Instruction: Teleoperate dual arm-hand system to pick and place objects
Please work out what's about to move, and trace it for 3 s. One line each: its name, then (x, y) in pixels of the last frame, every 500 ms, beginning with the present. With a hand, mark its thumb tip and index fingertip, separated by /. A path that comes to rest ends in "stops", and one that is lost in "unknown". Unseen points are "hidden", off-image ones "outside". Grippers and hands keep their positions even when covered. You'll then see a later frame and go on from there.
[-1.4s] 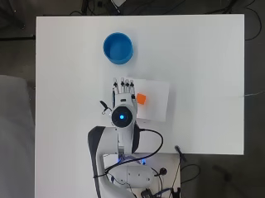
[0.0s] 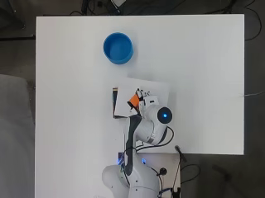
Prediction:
orange cube: (135, 101) (114, 70) (114, 50) (116, 44) hidden (117, 47) (117, 47)
five-fingered robot hand: (128, 102)/(137, 92) (108, 72)/(115, 61) (108, 52)/(115, 41) (110, 46)/(116, 34) (105, 44)/(114, 23) (105, 51)/(117, 28) (114, 80)/(128, 58)

